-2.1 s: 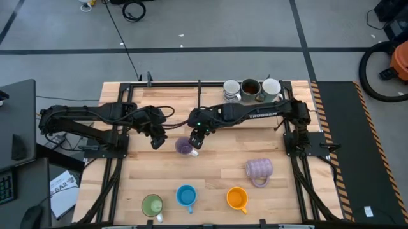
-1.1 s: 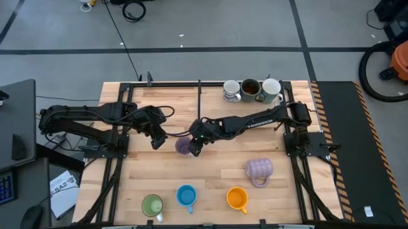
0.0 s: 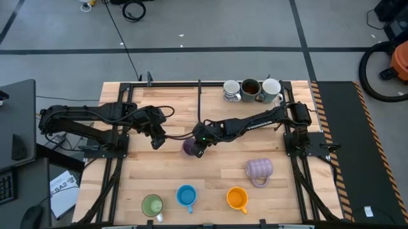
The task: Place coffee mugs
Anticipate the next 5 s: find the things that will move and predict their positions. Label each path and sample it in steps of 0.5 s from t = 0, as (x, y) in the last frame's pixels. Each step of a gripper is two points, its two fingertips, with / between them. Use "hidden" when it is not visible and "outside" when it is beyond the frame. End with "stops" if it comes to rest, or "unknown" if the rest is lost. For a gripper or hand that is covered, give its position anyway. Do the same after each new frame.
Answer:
smooth purple mug with white handle: (191, 148) (191, 149) (196, 146) (205, 127) (215, 98) (217, 91) (216, 94) (215, 99) (214, 102) stops
robot's right gripper: (195, 143)/(197, 141) (196, 142)/(196, 142) (198, 140)/(198, 139) (214, 124)/(215, 124) (226, 93)/(226, 93) (228, 88)/(228, 88) (225, 91)/(225, 91) (222, 95)/(223, 95) (221, 100)/(222, 99) stops

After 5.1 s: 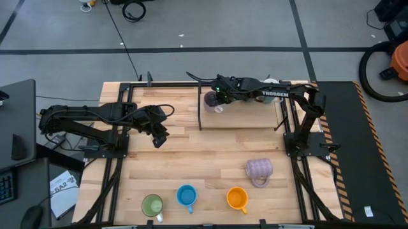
smooth purple mug with white handle: (212, 102) (212, 102) (212, 102) (212, 102) (212, 102) (212, 102) (212, 102) (212, 100) (212, 96) (212, 92) (212, 92)
robot's right gripper: (218, 99)/(220, 98) (218, 99)/(221, 98) (218, 97)/(221, 96) (216, 93)/(219, 93) (211, 92)/(214, 91) (204, 109)/(207, 107) (209, 116)/(212, 114) (209, 109)/(212, 107) (210, 103)/(213, 101) (211, 99)/(214, 97) (211, 99)/(214, 98)

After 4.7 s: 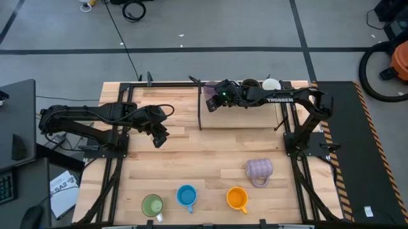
green mug with white handle: (152, 206) (152, 206) (152, 206) (152, 206) (152, 206) (152, 206) (152, 206) (152, 206) (152, 206) (154, 203) (154, 193)
robot's left gripper: (167, 130)/(169, 134) (167, 130)/(169, 134) (166, 133)/(169, 136) (161, 154)/(163, 157) (147, 182)/(150, 184) (143, 195)/(146, 198) (144, 195)/(147, 198) (145, 196)/(149, 199) (147, 196)/(150, 199) (150, 196)/(150, 196) (149, 184)/(149, 184)
robot's right gripper: (211, 98)/(215, 97) (210, 101)/(213, 99) (208, 102)/(210, 100) (213, 110)/(215, 106) (215, 117)/(216, 113) stops

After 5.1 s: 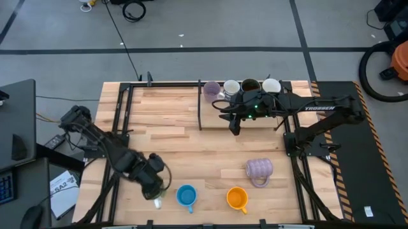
green mug with white handle: (154, 191) (175, 163) (190, 149) (195, 150) (198, 151) (201, 150) (205, 149) (206, 146) stops
robot's left gripper: (151, 180)/(151, 180) (173, 151)/(173, 151) (188, 135)/(188, 135) (197, 140)/(197, 140) (201, 139)/(200, 140) (201, 139)/(201, 140) (205, 138)/(204, 140) (210, 136)/(208, 140) (198, 131)/(198, 136) (174, 128)/(175, 133) (175, 131)/(177, 136)
robot's right gripper: (219, 116)/(220, 112) (230, 114)/(231, 110) (231, 113)/(232, 109) (231, 113)/(232, 109) (231, 113)/(232, 109) (231, 113)/(232, 109) (231, 113)/(232, 109) (231, 113)/(232, 109) (231, 117)/(231, 113) (218, 140)/(217, 136) (213, 152)/(212, 148)

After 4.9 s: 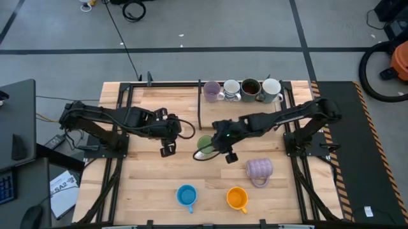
green mug with white handle: (207, 146) (207, 146) (209, 144) (213, 140) (215, 131) (215, 115) (215, 109) (213, 109) stops
robot's right gripper: (213, 151)/(212, 147) (213, 154)/(211, 150) (212, 154)/(211, 151) (213, 151)/(213, 151) (221, 138)/(221, 138) (220, 121)/(219, 121) (218, 117)/(218, 117) (218, 119)/(218, 119) (217, 119)/(216, 118) stops

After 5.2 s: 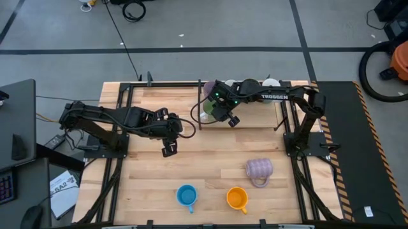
blue mug: (187, 197) (187, 197) (187, 197) (187, 197) (187, 197) (187, 197) (187, 197) (187, 197) (190, 192) (194, 185) (205, 155)
robot's left gripper: (177, 131)/(178, 136) (177, 131)/(178, 136) (177, 131)/(178, 136) (177, 131)/(178, 136) (178, 132)/(180, 137) (176, 155)/(179, 159) (181, 183)/(184, 186) (178, 191)/(181, 194) (179, 192)/(182, 195) (189, 179)/(189, 179) (206, 144)/(206, 144)
robot's right gripper: (216, 119)/(213, 116) (216, 119)/(213, 115) (216, 117)/(213, 113) (215, 117)/(212, 113) (218, 112)/(215, 107) (225, 117)/(223, 110) (230, 133)/(226, 127) (230, 139)/(227, 134) (231, 139)/(227, 134) (238, 140)/(234, 135) (238, 141)/(235, 135)

